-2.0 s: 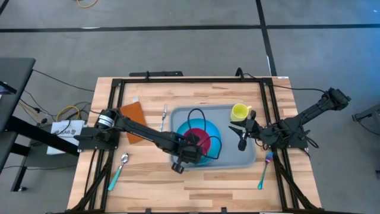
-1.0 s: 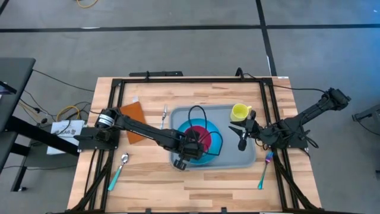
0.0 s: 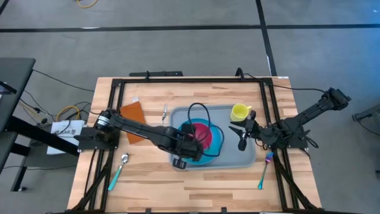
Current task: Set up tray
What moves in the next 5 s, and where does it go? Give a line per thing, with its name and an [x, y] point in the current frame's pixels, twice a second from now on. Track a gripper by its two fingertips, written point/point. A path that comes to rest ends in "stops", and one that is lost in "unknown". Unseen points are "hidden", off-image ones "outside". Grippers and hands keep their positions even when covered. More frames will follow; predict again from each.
orange napkin: [134, 122] [134, 122] [134, 122] [134, 122] [134, 122] [134, 122] [134, 122] [134, 122] [138, 121] [160, 114] [181, 107]
robot's left gripper: [191, 144]/[190, 149] [167, 117]/[168, 122] [139, 116]/[142, 119] [146, 133]/[148, 136] [148, 134]/[150, 137] [147, 134]/[149, 139] [147, 131]/[150, 138] [145, 130]/[148, 137] [144, 134]/[146, 136] [152, 134]/[152, 134] [167, 108]/[167, 108]

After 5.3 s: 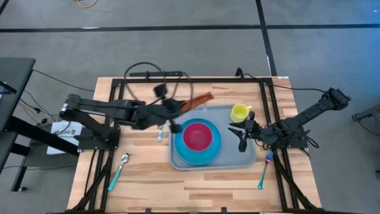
orange napkin: [194, 103] [214, 99] [220, 112] [226, 125] [228, 134] [227, 138] [226, 138] [226, 138] [227, 139] [232, 141] [235, 142]
robot's left gripper: [186, 101]/[186, 101] [210, 97]/[210, 97] [218, 122]/[218, 122] [231, 129]/[231, 129] [238, 140]/[237, 143] [233, 135]/[233, 140] [210, 114]/[210, 115] [194, 105]/[194, 105] stops
robot's right gripper: [228, 128]/[229, 125] [231, 128]/[232, 124] [234, 128]/[235, 124] [233, 127]/[235, 124] [233, 128]/[235, 124] [234, 128]/[235, 124] [228, 128]/[229, 126] [222, 128]/[222, 128] [227, 133]/[227, 133] [238, 136]/[238, 136] [231, 130]/[231, 130]

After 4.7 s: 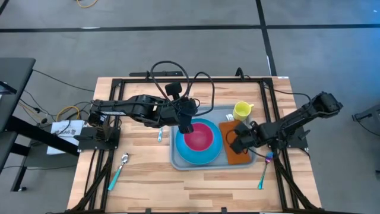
robot's left gripper: [193, 103]/[193, 103] [193, 103]/[193, 103] [193, 103]/[193, 103] [193, 103]/[193, 103] [191, 102]/[191, 102] [191, 102]/[191, 102] [195, 101]/[195, 101] [204, 103]/[204, 103] [203, 93]/[203, 93] stops
robot's right gripper: [237, 136]/[237, 136] [231, 126]/[231, 126] [232, 125]/[232, 125] [231, 124]/[231, 124] [239, 135]/[239, 135] [250, 158]/[252, 156] [258, 168]/[263, 166] [266, 167]/[273, 166] [263, 165]/[269, 164] [263, 166]/[269, 166] [258, 166]/[262, 165]

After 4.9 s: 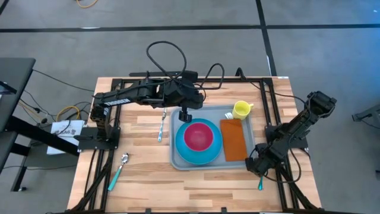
iridescent fork: [264, 171] [262, 171] [256, 161] [248, 150] [234, 136] [231, 135] [232, 139] stops
robot's left gripper: [202, 96]/[202, 96] [203, 96]/[203, 96] [203, 96]/[203, 96] [203, 96]/[203, 96] [202, 96]/[202, 96] [200, 97]/[200, 97] [201, 98]/[201, 98] [197, 96]/[197, 96] [161, 75]/[161, 75] [143, 84]/[143, 84] [125, 130]/[127, 133]
robot's right gripper: [259, 166]/[263, 166] [258, 165]/[260, 164] [259, 162]/[259, 162] [248, 146]/[248, 146] [233, 131]/[233, 131] [230, 132]/[230, 132] [229, 137]/[232, 136] [222, 131]/[227, 130] [225, 120]/[229, 117] [227, 118]/[230, 113] [227, 113]/[231, 108]

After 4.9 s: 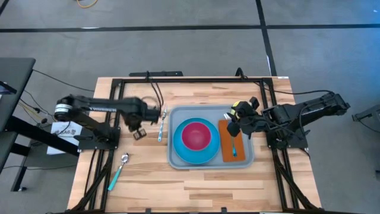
spoon with teal handle: [118, 172] [118, 172] [118, 172] [118, 172] [129, 162] [147, 145] [164, 128] [178, 118] [181, 114] stops
robot's left gripper: [130, 124]/[132, 126] [121, 153]/[123, 156] [119, 165]/[122, 168] [119, 165]/[122, 167] [123, 166]/[123, 167] [147, 156]/[147, 156] [168, 125]/[168, 126] [181, 114]/[181, 114] [184, 110]/[184, 110] [185, 109]/[185, 109] [185, 107]/[186, 107]
robot's right gripper: [227, 113]/[231, 108] [228, 113]/[231, 108] [228, 113]/[231, 108] [228, 113]/[231, 108] [228, 113]/[231, 108] [227, 113]/[231, 108] [219, 112]/[223, 107] [196, 118]/[199, 113] [187, 109]/[191, 104] stops

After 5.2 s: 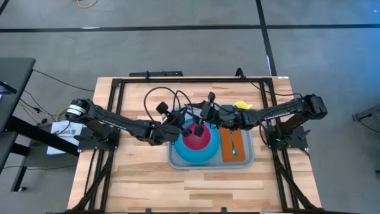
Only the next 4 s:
pink bowl: [196, 136] [196, 136] [196, 136] [196, 136] [198, 140] [200, 144] [202, 147] stops
spoon with teal handle: [185, 114] [185, 115] [186, 117] [187, 118] [205, 127] [223, 137] [236, 144] [233, 141] [230, 137]
robot's left gripper: [186, 108]/[186, 108] [185, 109]/[185, 110] [185, 113]/[186, 114] [186, 115]/[188, 117] [177, 113]/[179, 115] [176, 115]/[178, 118] stops
robot's right gripper: [185, 111]/[187, 105] [187, 111]/[188, 107] [189, 112]/[189, 110] [191, 113]/[191, 113] [213, 115]/[213, 115] [241, 116]/[241, 116] [239, 138]/[239, 138] [231, 132]/[231, 132] [229, 128]/[229, 128]

